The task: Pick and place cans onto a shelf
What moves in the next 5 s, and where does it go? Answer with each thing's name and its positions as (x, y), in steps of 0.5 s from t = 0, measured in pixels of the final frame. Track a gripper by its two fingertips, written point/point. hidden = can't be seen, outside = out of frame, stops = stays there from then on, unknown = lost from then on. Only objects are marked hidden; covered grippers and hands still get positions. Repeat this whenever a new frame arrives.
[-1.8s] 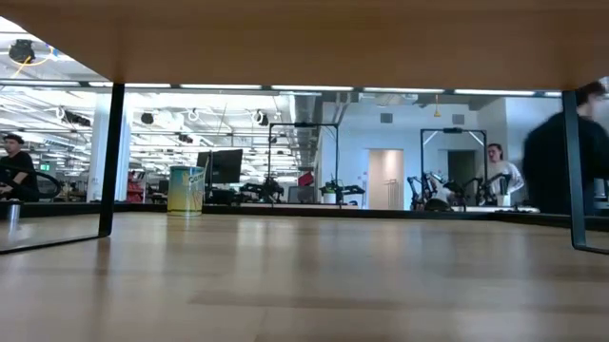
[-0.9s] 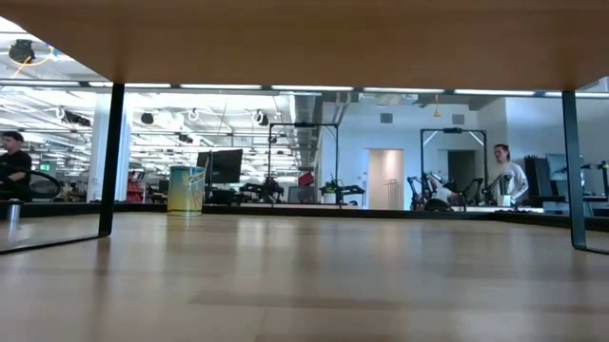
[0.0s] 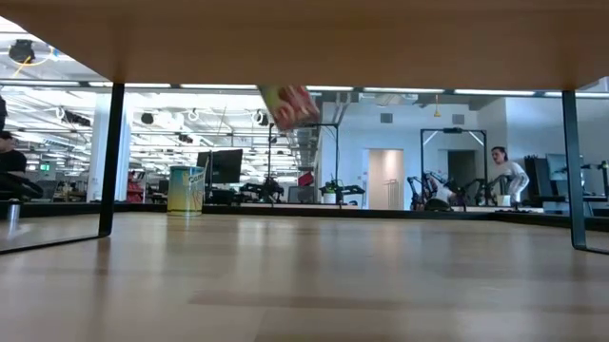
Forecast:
pink and green fruit can: (287, 97) (323, 168) (332, 192) (333, 197) (332, 197) (332, 197) (332, 197) (331, 197) (349, 197) hidden hidden
left gripper: outside (322, 160)/(315, 170) (328, 167)/(321, 172) (334, 141)/(326, 141) (320, 103)/(312, 101) (290, 73)/(282, 74) (250, 85)/(242, 86) (242, 91)/(234, 92) (240, 96)/(233, 97) stops
right gripper: outside (405, 95)/(410, 97) (405, 92)/(410, 94) (405, 90)/(410, 92) (393, 94)/(398, 96) (369, 100)/(374, 102) (345, 127)/(351, 130) (343, 168)/(340, 159) (350, 174)/(352, 170) outside outside

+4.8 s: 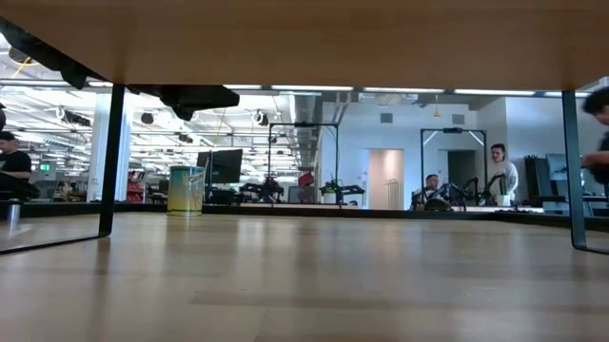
left gripper: (240, 100)/(232, 101) (240, 100)/(232, 101) (240, 100)/(232, 101) (240, 100)/(232, 101) (240, 100)/(232, 101) (240, 100)/(232, 101) (240, 100)/(232, 101) (240, 101)/(232, 102) (235, 111)/(227, 111) (214, 141)/(207, 140) (206, 160)/(199, 160)

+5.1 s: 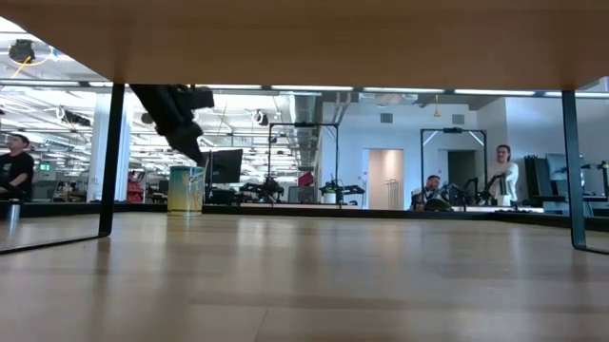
blue and yellow carrots can: (186, 191) (187, 191) (224, 180) (260, 169) (297, 159) (323, 177) (329, 190) (328, 191) (321, 191) (315, 191) (337, 178)
left gripper: (205, 164)/(198, 164) (198, 174)/(191, 174) (230, 157)/(224, 158) (263, 140)/(256, 143) (295, 123)/(288, 127) (327, 142)/(321, 144) (333, 136)/(326, 138) (305, 102)/(298, 103) (259, 88)/(251, 89) (241, 90)/(233, 91) (240, 91)/(232, 92)
right gripper: outside outside outside outside outside outside outside (357, 114)/(351, 111) (337, 146)/(329, 140) (326, 162)/(322, 155) (340, 143)/(340, 141)

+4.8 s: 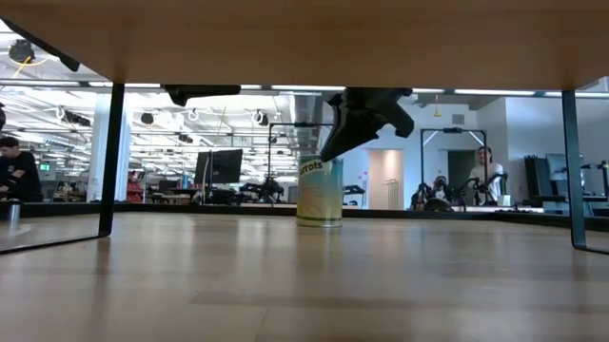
blue and yellow carrots can: (320, 191) (346, 171) hidden hidden hidden hidden hidden hidden hidden hidden hidden
right gripper: (323, 160)/(322, 157) (348, 135)/(349, 133) outside outside outside outside outside outside outside outside outside

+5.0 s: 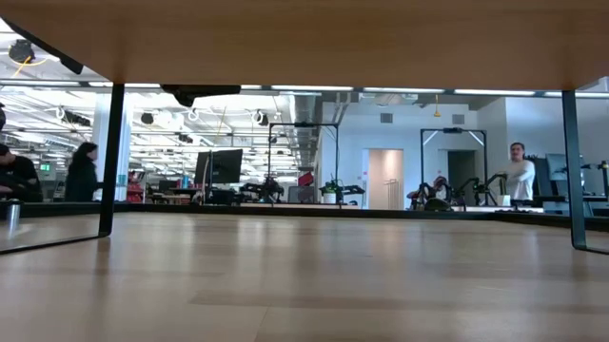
left gripper: (241, 89)/(233, 90) (243, 90)/(235, 91) (237, 94)/(230, 95) (225, 91)/(218, 92) (206, 84)/(200, 85) (191, 84)/(184, 84) (175, 83)/(168, 84) (174, 86)/(167, 87) (172, 89)/(166, 90) stops
right gripper: outside outside outside outside (481, 88)/(485, 89) (472, 93)/(476, 95) (463, 98)/(467, 100) (461, 112)/(465, 114) (459, 127)/(463, 129) (458, 139)/(462, 141) (458, 139)/(462, 141)

